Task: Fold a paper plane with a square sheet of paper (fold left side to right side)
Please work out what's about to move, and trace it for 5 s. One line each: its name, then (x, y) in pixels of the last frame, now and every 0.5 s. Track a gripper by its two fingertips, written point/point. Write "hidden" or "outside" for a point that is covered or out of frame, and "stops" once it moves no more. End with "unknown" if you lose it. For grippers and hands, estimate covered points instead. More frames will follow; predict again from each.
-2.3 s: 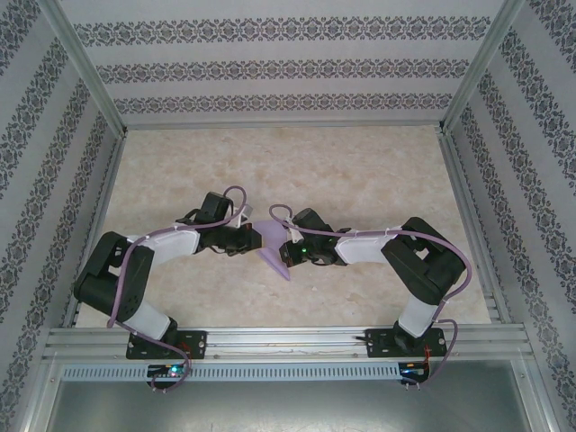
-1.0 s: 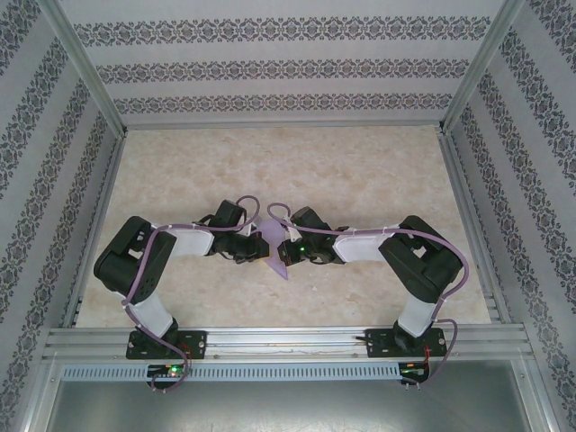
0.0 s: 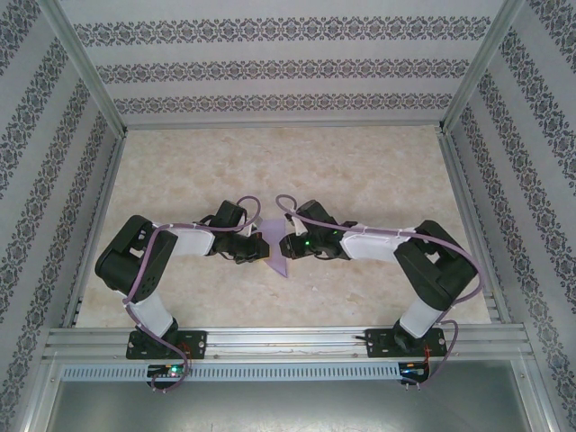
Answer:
robot's right gripper: (283, 249)/(287, 248) (277, 257)/(277, 257) (274, 271)/(274, 271) (275, 274)/(275, 274) (276, 275)/(276, 275) (276, 277)/(276, 277) (283, 281)/(283, 281) (275, 268)/(275, 268) (278, 271)/(278, 271) stops

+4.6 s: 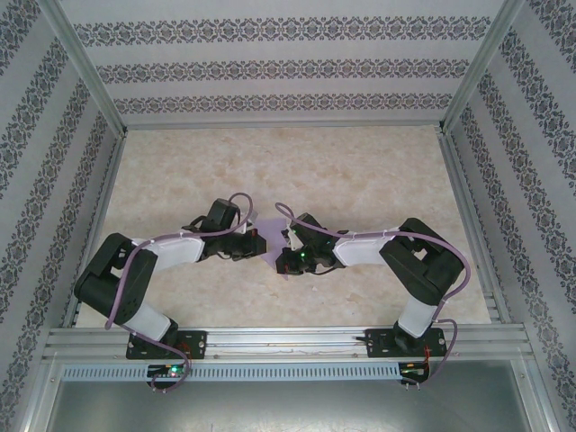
robot's left gripper: (268, 250)/(268, 250) (275, 258)/(275, 258) (275, 260)/(275, 260) (274, 259)/(274, 259) (271, 256)/(271, 256) (260, 244)/(260, 244) (250, 225)/(250, 225) (272, 251)/(272, 251) (272, 257)/(272, 257) stops

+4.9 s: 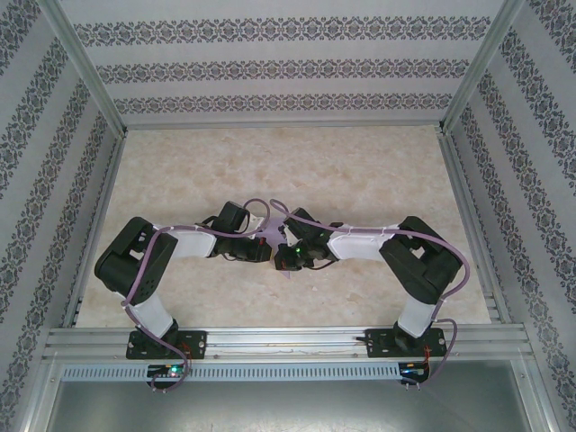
purple paper sheet: (273, 241) (273, 241) (275, 239) (275, 239) (275, 239) (275, 238) (275, 235) (275, 231) stops
robot's left gripper: (272, 257)/(272, 257) (271, 256)/(271, 256) (272, 254)/(272, 254) (273, 253)/(273, 253) (273, 253)/(273, 253) (272, 252)/(272, 252) (274, 248)/(274, 248) (274, 232)/(280, 232) (255, 221)/(263, 220) (250, 221)/(259, 220) (247, 224)/(257, 221)
robot's right gripper: (277, 267)/(277, 267) (279, 269)/(279, 269) (284, 276)/(284, 276) (293, 277)/(293, 277) (280, 265)/(280, 265) (287, 272)/(287, 272) (305, 251)/(311, 253) (300, 233)/(310, 233) (282, 233)/(291, 231) (282, 236)/(288, 236) (288, 228)/(288, 228)

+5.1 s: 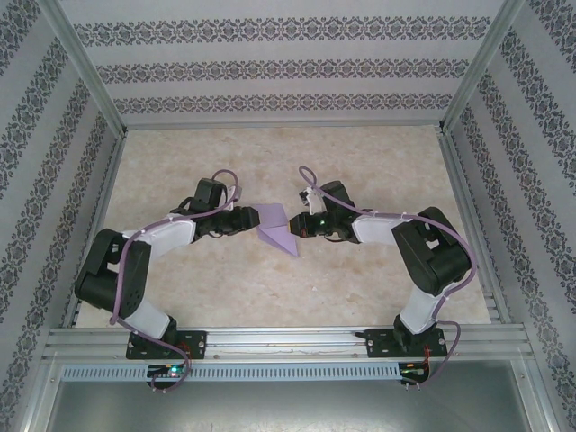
purple paper sheet: (275, 227) (275, 226) (276, 225) (276, 224) (277, 224) (277, 224) (277, 224) (276, 229) (274, 233) (271, 237) (269, 240)
robot's left gripper: (250, 224)/(259, 221) (259, 225)/(266, 222) (263, 221)/(263, 221) (265, 218)/(265, 218) (267, 219)/(267, 219) (268, 220)/(268, 220) (268, 220)/(268, 220) (265, 220)/(269, 217) (242, 212)/(248, 209) (243, 229)/(249, 225) (252, 240)/(258, 235)
robot's right gripper: (288, 228)/(288, 228) (287, 228)/(287, 228) (290, 227)/(294, 227) (290, 233)/(301, 230) (278, 249)/(293, 241) (280, 248)/(292, 240) (283, 248)/(292, 242) (288, 247)/(289, 245) (289, 249)/(289, 248) (282, 253)/(282, 253) (278, 259)/(279, 258)

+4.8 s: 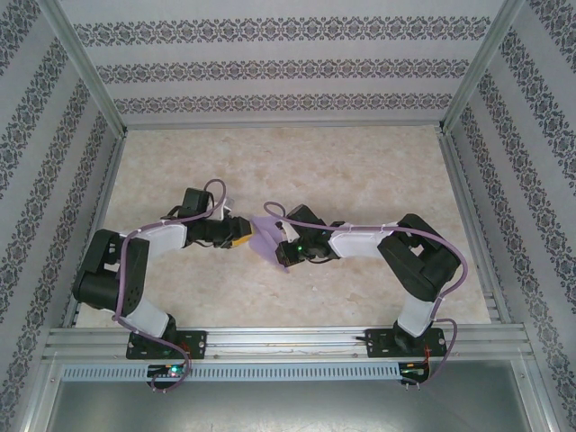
robot's left gripper: (248, 238)/(254, 233) (257, 243)/(263, 238) (260, 237)/(266, 233) stops
robot's right gripper: (279, 258)/(279, 258) (277, 259)/(279, 258) (277, 259)/(280, 258) (276, 259)/(280, 258) (275, 260)/(279, 258) (274, 259)/(278, 257) (273, 252)/(281, 251) (273, 239)/(281, 240) (272, 241)/(276, 242) (276, 242)/(276, 242) (279, 245)/(279, 245)

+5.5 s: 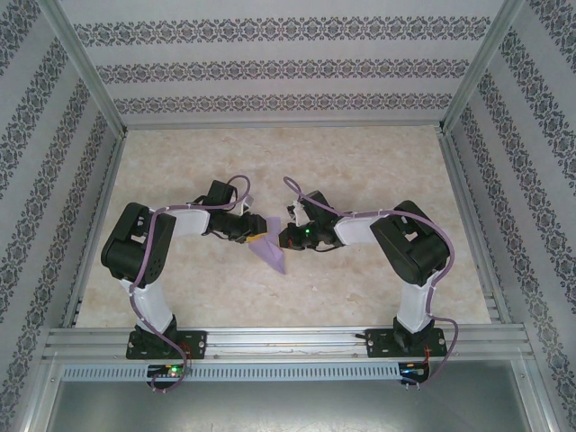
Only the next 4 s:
robot's right gripper: (279, 245)/(279, 245) (279, 245)/(279, 245) (278, 245)/(278, 245) (275, 242)/(280, 243) (269, 250)/(276, 251) (269, 258)/(276, 259) (271, 257)/(273, 257) (271, 255)/(276, 256) (265, 248)/(274, 249)

